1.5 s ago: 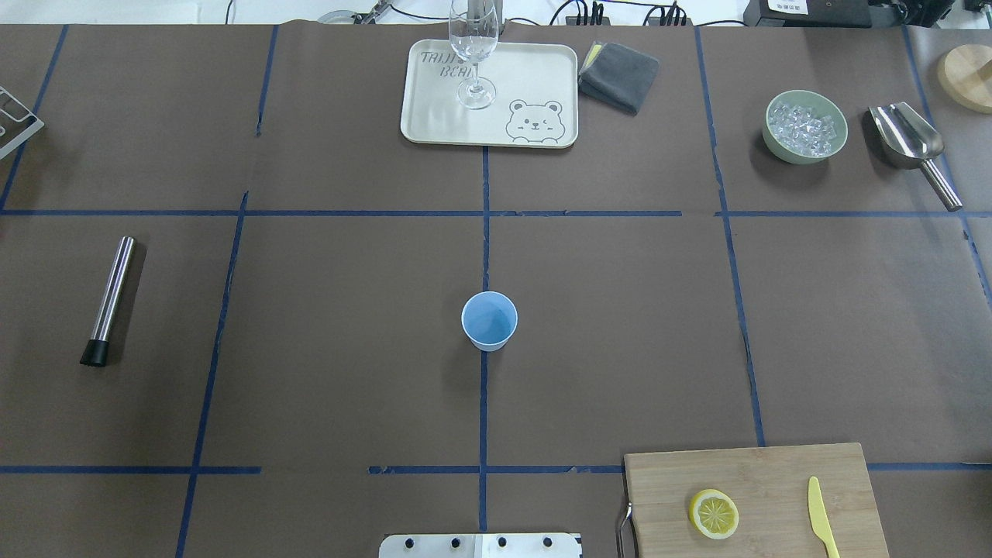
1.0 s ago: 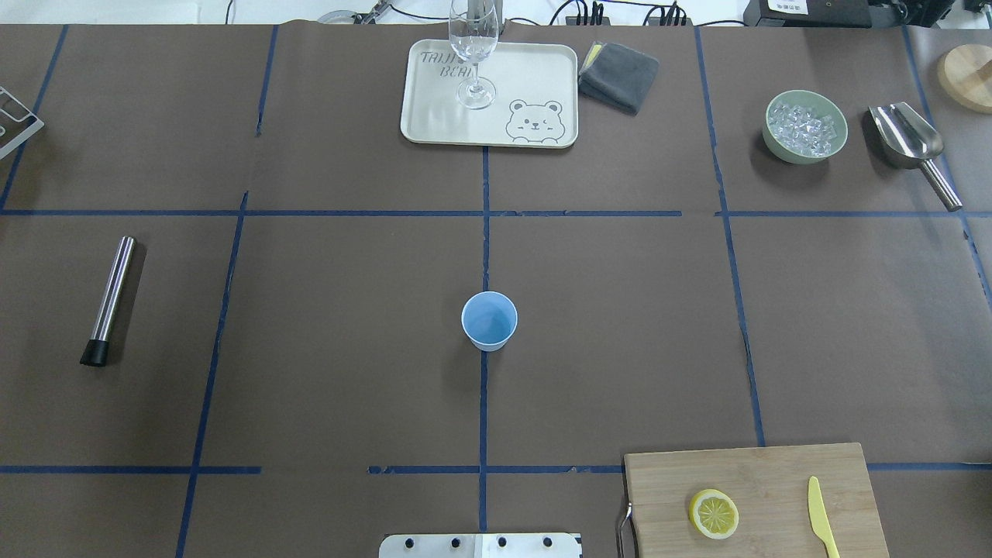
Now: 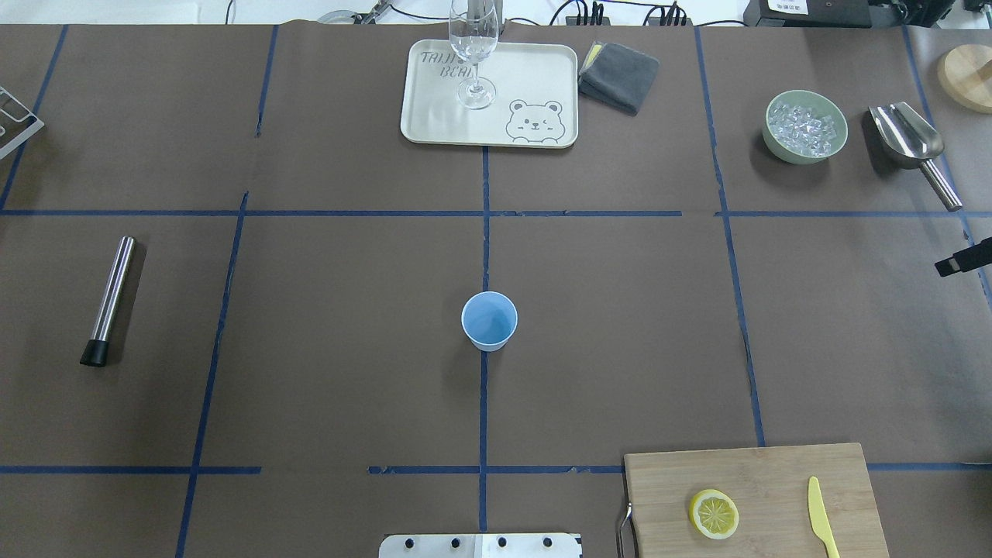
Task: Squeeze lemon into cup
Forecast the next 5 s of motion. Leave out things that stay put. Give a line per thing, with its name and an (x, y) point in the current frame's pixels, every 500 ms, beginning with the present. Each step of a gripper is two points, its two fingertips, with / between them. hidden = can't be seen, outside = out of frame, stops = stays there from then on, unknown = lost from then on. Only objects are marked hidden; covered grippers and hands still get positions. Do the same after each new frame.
lemon slice: (711, 513) (711, 513) (711, 513) (711, 513) (711, 513) (711, 513) (711, 513) (711, 513) (711, 513) (704, 512) (680, 512)
robot's right gripper: (939, 271)/(981, 257) (810, 310)/(858, 304) (722, 391)/(779, 392) (688, 481)/(753, 480) (678, 504)/(743, 504) (680, 506)/(744, 507) (683, 509)/(746, 510) (686, 510)/(742, 510) (691, 507)/(733, 508) (693, 505)/(728, 505) (695, 503)/(725, 504)

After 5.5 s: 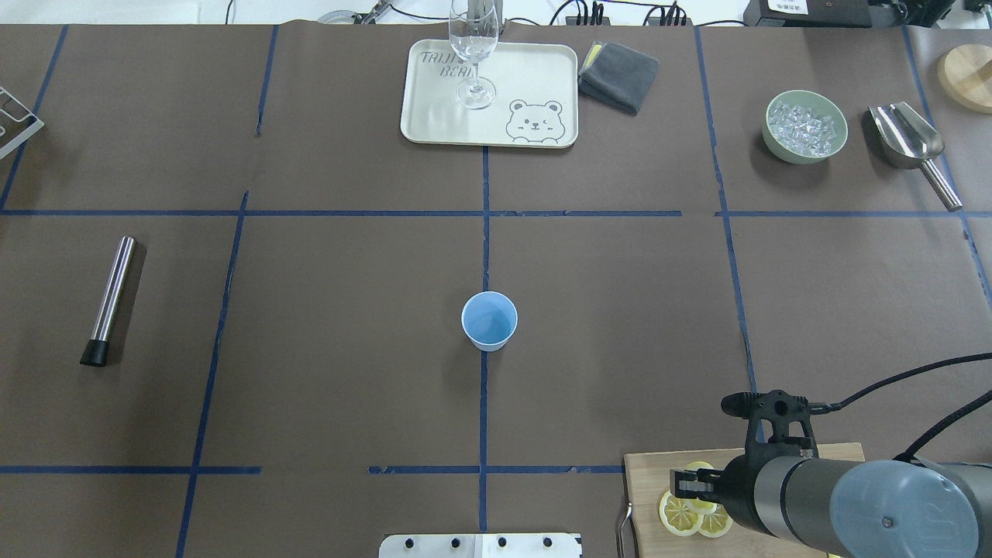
lemon slice: (701, 487) (615, 418) (520, 340) (493, 321) (487, 317) (489, 319) (490, 319) stops
robot's left gripper: outside outside outside outside outside outside outside outside outside outside (14, 248)/(67, 249)
robot's right gripper: (675, 478)/(705, 480) (594, 410)/(625, 416) (500, 328)/(531, 338) (469, 309)/(499, 321) (469, 309)/(499, 320) (473, 309)/(506, 322) (473, 309)/(507, 322) (471, 307)/(514, 323) (481, 291)/(527, 310) (594, 262)/(657, 279) (719, 254)/(783, 259)

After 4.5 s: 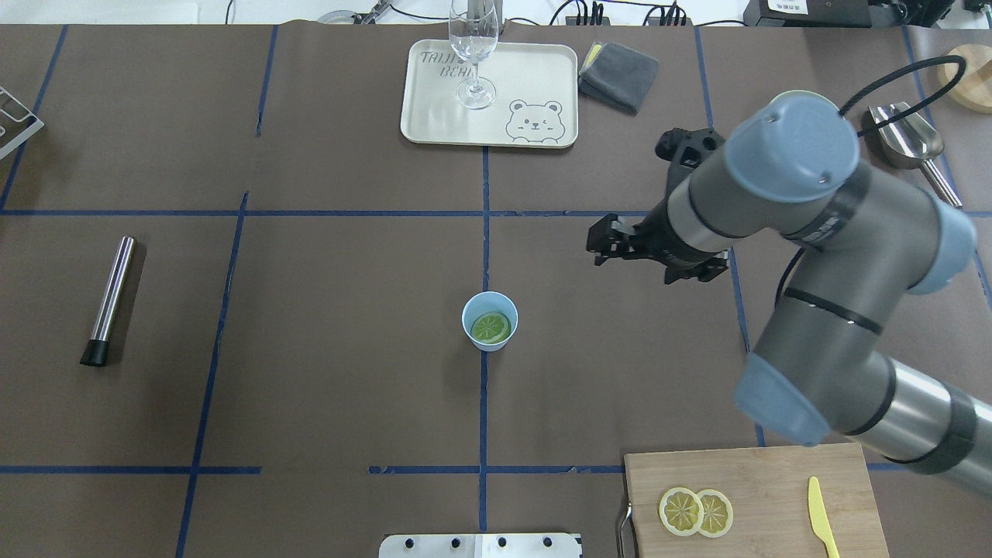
steel muddler with black tip: (110, 301) (110, 301) (110, 301) (110, 301) (110, 301) (120, 294) (150, 273) (231, 264) (360, 230) (433, 176) (453, 192)
robot's left gripper: outside (17, 249)/(71, 250) (63, 252)/(118, 257) (83, 254)/(135, 260) (101, 258)/(146, 264) (118, 264)/(134, 266) (141, 244)/(157, 247) (244, 217)/(259, 223) (376, 178)/(392, 186) (435, 125)/(454, 133) (456, 177)/(476, 183)
robot's right gripper: (603, 261)/(666, 277) (722, 254)/(786, 259) (737, 254)/(799, 257) (736, 258)/(799, 261) (736, 260)/(798, 263) (734, 260)/(796, 263) (729, 258)/(791, 261) (734, 252)/(795, 255) (746, 242)/(809, 246) (752, 245)/(814, 250) (756, 250)/(818, 256)

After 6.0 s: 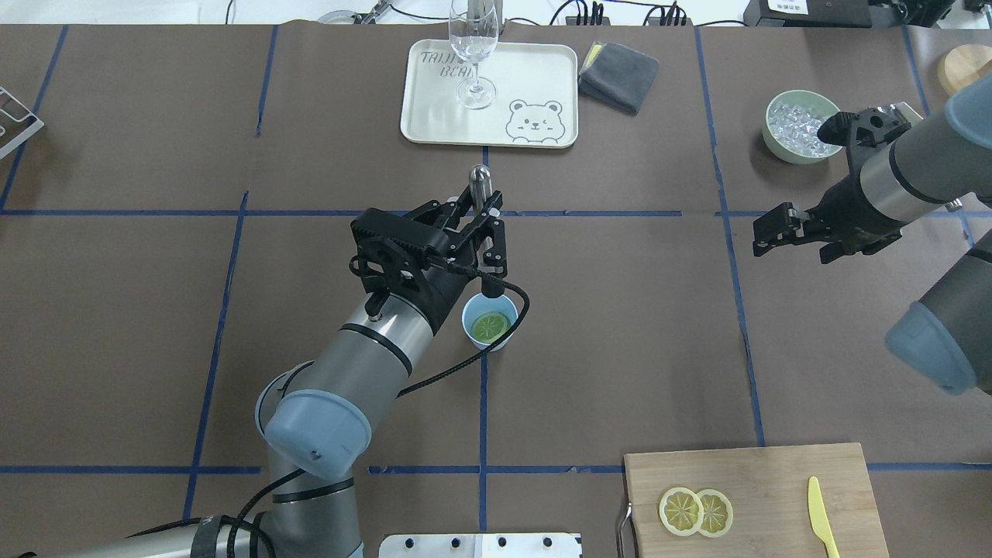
steel muddler with black tip: (487, 233) (489, 253) (492, 274) (493, 285) (495, 283) (469, 265) (424, 236) (379, 207) (295, 201) (183, 210) (126, 249)
robot's left gripper: (478, 191)/(499, 197) (486, 232)/(506, 240) (489, 250)/(509, 259) (488, 255)/(507, 263) (488, 255)/(507, 263) (493, 226)/(513, 236) (483, 165)/(503, 178) (412, 140)/(430, 153) (308, 150)/(325, 160) (193, 164)/(209, 172) (122, 209)/(140, 213)

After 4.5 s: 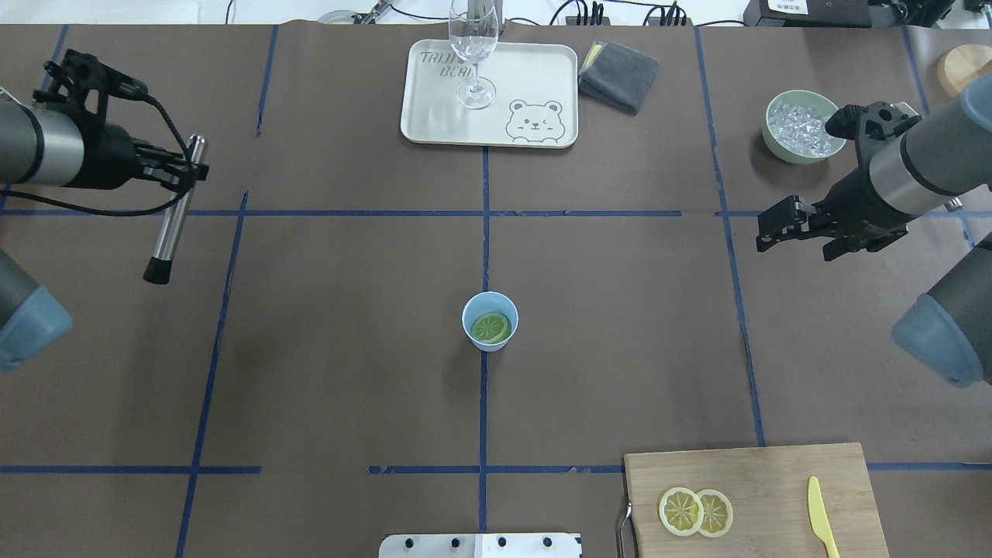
steel muddler with black tip: (177, 211) (124, 251) (100, 272) (95, 280) (99, 285) (103, 289) (108, 297) stops
robot's left gripper: (188, 166)/(203, 174) (120, 211)/(138, 215) (100, 237)/(118, 238) (97, 243)/(116, 244) (102, 250)/(121, 252) (104, 251)/(122, 253) (114, 260)/(132, 262) (118, 264)/(135, 266) (105, 259)/(149, 265) (45, 212)/(105, 224) outside
robot's right gripper: (760, 247)/(821, 255) (760, 247)/(821, 255) (758, 246)/(820, 254) (757, 245)/(819, 253) (756, 244)/(818, 252) (755, 244)/(817, 252) (755, 243)/(817, 252) (755, 243)/(817, 252) (755, 243)/(817, 251) (791, 219)/(852, 230) (903, 198)/(966, 201)

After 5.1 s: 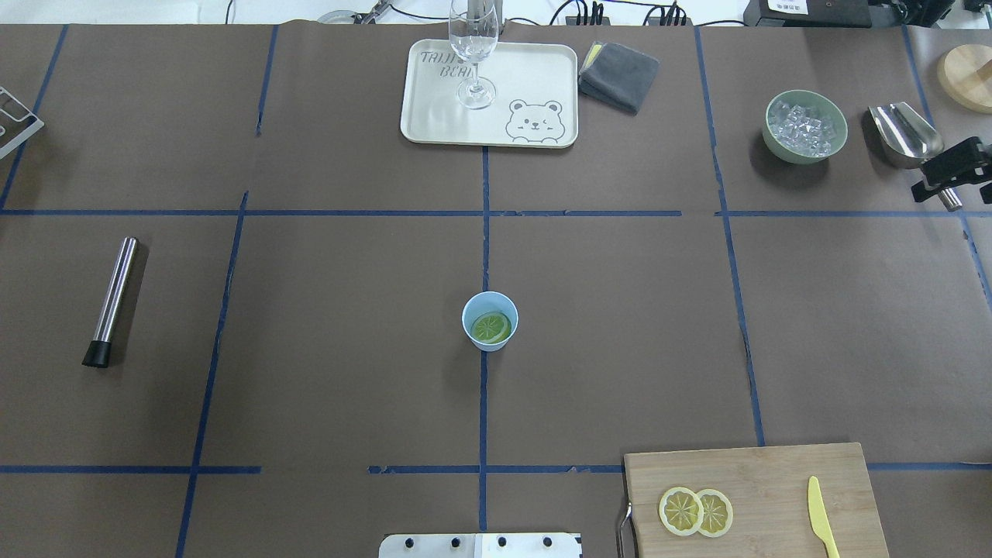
robot's right gripper: (922, 197)/(986, 198) outside outside outside outside outside outside outside outside outside outside

